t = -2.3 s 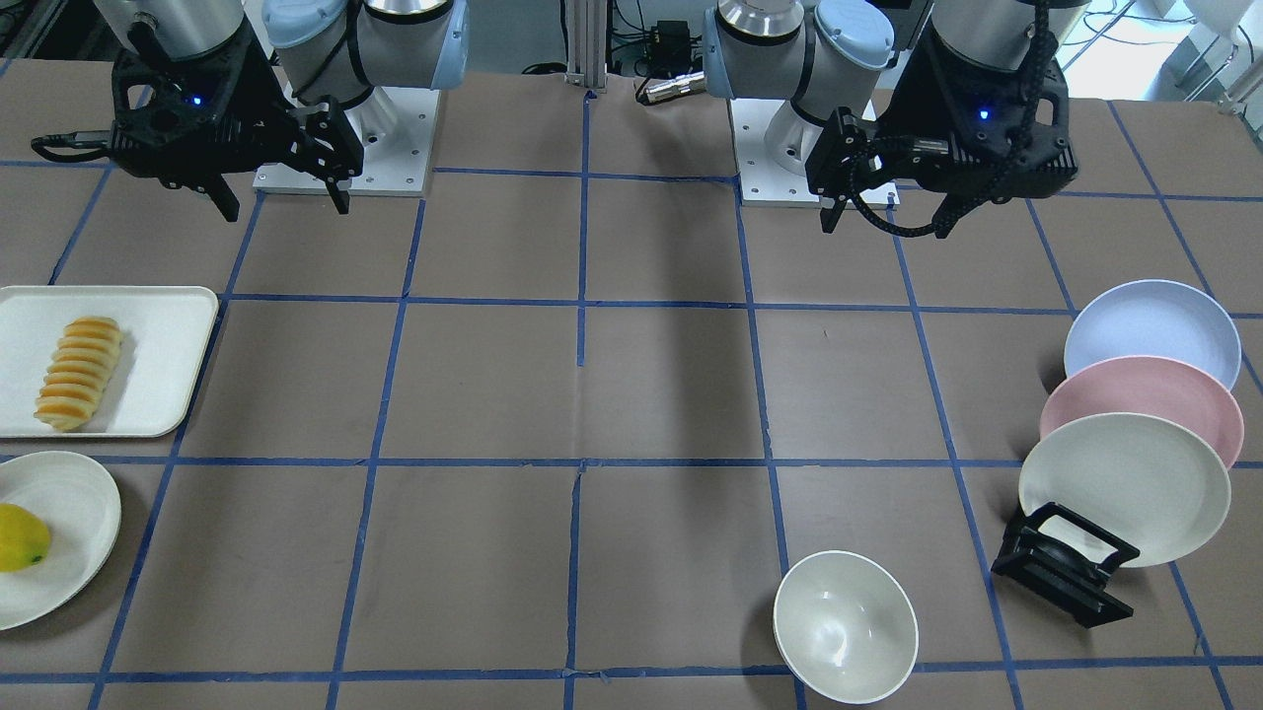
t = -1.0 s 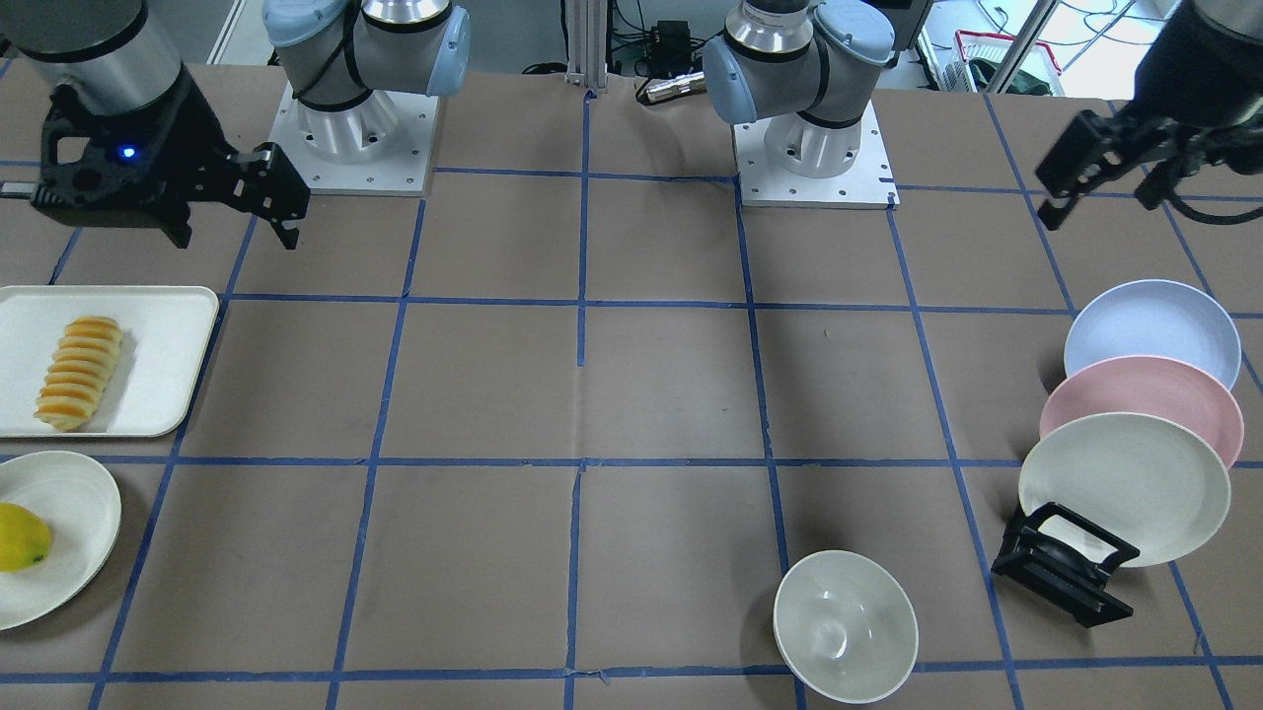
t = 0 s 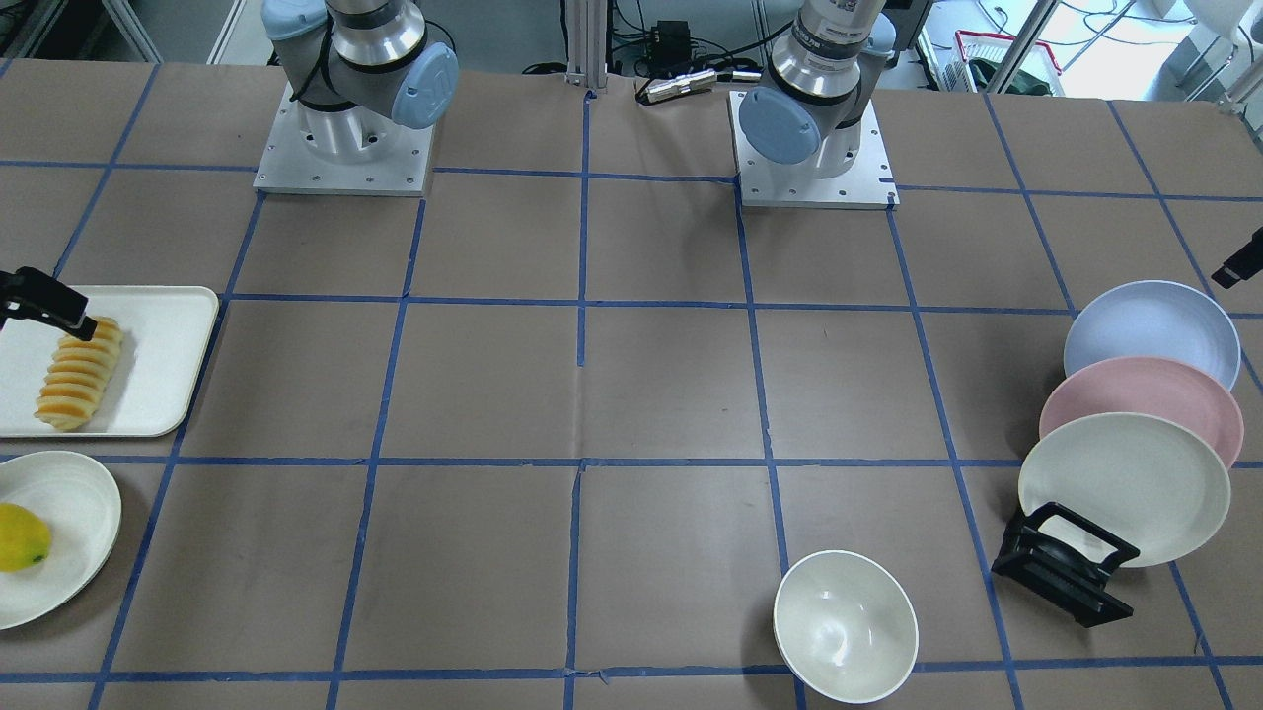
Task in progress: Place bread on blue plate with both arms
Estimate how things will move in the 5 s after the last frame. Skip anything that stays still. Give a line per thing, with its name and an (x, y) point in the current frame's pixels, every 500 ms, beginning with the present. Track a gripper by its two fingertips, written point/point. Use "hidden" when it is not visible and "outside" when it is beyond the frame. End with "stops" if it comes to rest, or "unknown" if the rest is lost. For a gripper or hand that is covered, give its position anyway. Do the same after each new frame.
ridged yellow bread loaf: (81, 371) (81, 371) (81, 371) (81, 370) (81, 368) (92, 365) (127, 361) (162, 356) (195, 351) (226, 345) (246, 342)
blue plate: (1152, 339) (1145, 348) (1145, 349) (1145, 349) (1148, 349) (1149, 348) (1145, 345) (1141, 341) (1108, 332) (1011, 310) (895, 316)
robot's left gripper: outside/(1227, 278) (1252, 245)/(1217, 288) (1227, 274)/(1201, 317) (1211, 301)/(1187, 342) (1193, 316)/(1178, 341) (1185, 330)/(1183, 335) (1195, 332)/(1194, 334) (1192, 321)/(1192, 321) (1183, 298)/(1183, 298) (1120, 252)/(1120, 252) (967, 269)/(967, 269)
robot's right gripper: (69, 351)/outside (53, 402)/outside (96, 395)/(21, 389) (107, 387)/(34, 381) (114, 377)/(52, 371) (89, 373)/(70, 371) (93, 367)/(79, 367) (144, 368)/(134, 368) (219, 354)/(209, 354) (252, 346)/(242, 346) (259, 346)/(248, 346)

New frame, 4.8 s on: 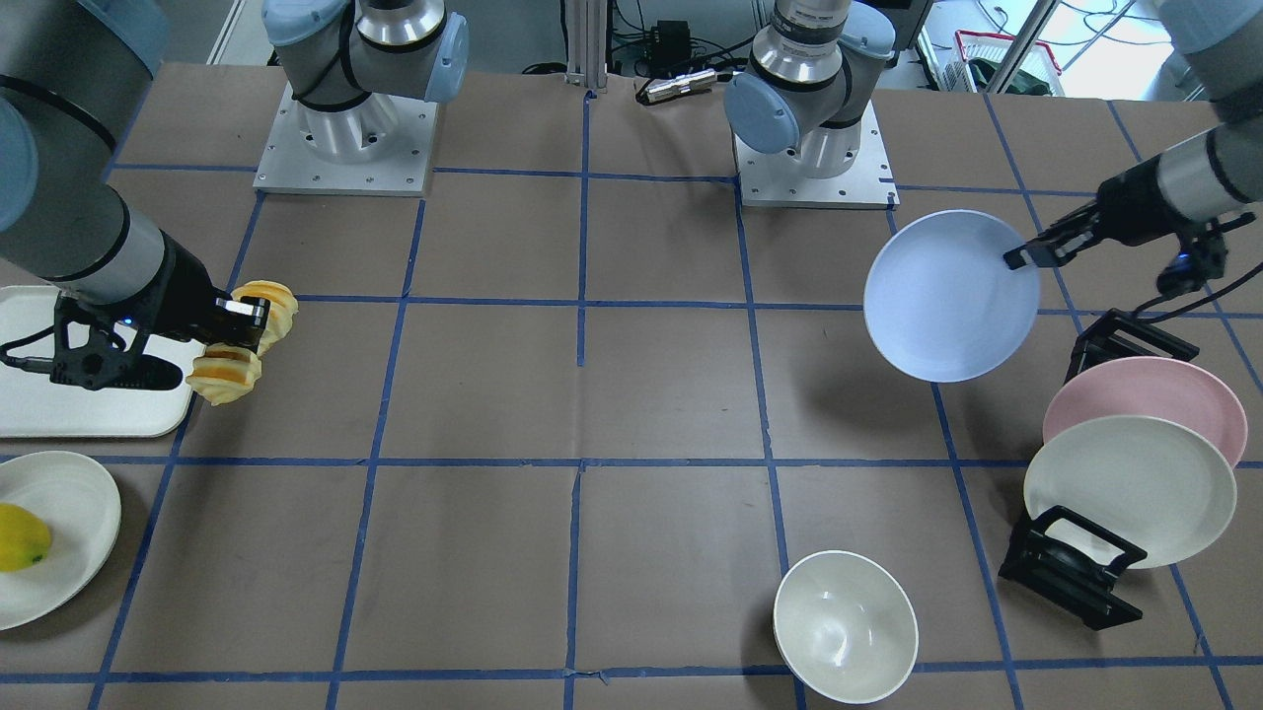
ridged yellow bread loaf: (245, 341) (247, 343) (249, 344) (274, 345) (333, 355) (410, 377) (486, 399) (547, 413) (572, 420) stops
blue plate: (951, 296) (807, 347) (662, 398) (585, 420) (574, 419) stops
robot's left gripper: (1031, 256)/(1031, 256) (875, 313)/(875, 313) (713, 396)/(713, 396) (649, 397)/(649, 397) (651, 399)/(638, 401) (722, 401)/(662, 409) (857, 320)/(771, 320) (947, 226)/(850, 222) (928, 235)/(829, 228) stops
robot's right gripper: (256, 346)/(246, 345) (262, 346)/(252, 346) (263, 348)/(252, 347) (270, 347)/(260, 347) (343, 352)/(333, 352) (435, 369)/(425, 369) (519, 390)/(509, 390) (576, 403)/(567, 404) (582, 413)/(572, 413) (603, 410)/(549, 414) (575, 407)/(507, 410)

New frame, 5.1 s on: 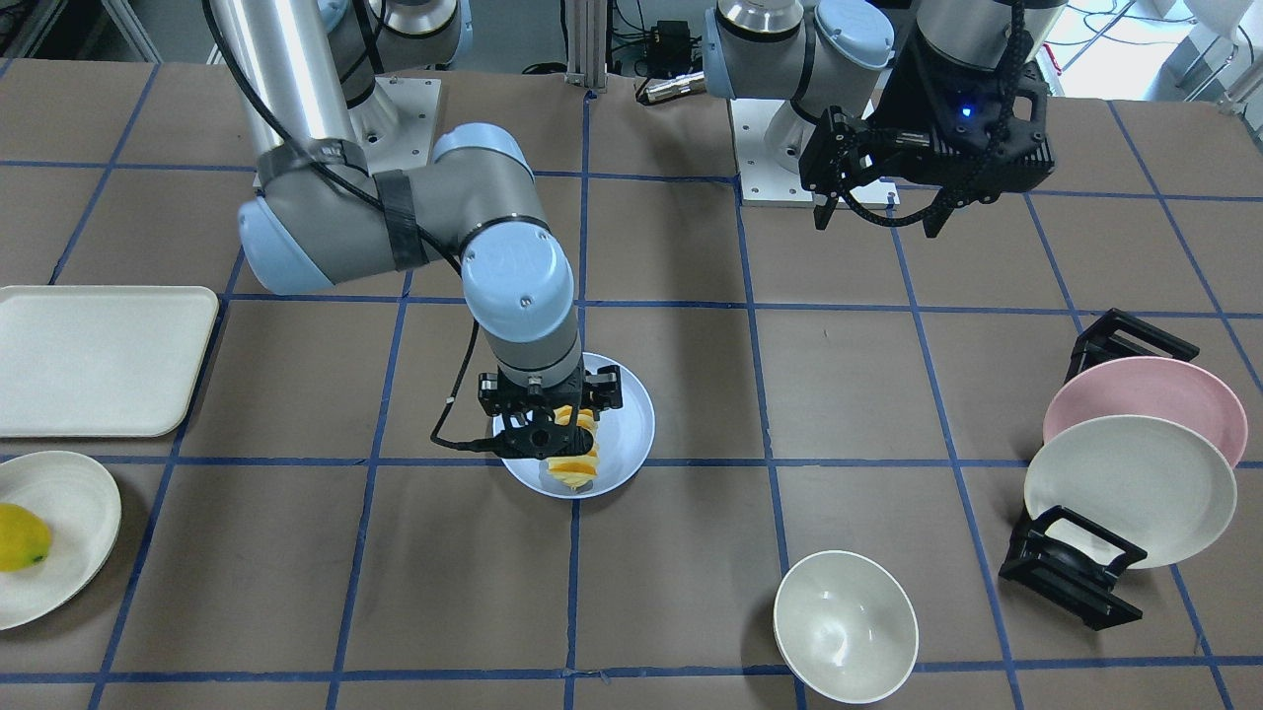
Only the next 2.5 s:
robot's left gripper: (923, 228)/(824, 222) (924, 228)/(825, 222) (922, 229)/(824, 223) (911, 243)/(816, 237) (903, 257)/(810, 251) (912, 256)/(818, 251)
robot's right gripper: (556, 404)/(482, 406) (404, 337)/(310, 333) (325, 280)/(223, 268) (340, 270)/(242, 261) (344, 267)/(246, 258) (353, 257)/(257, 250)

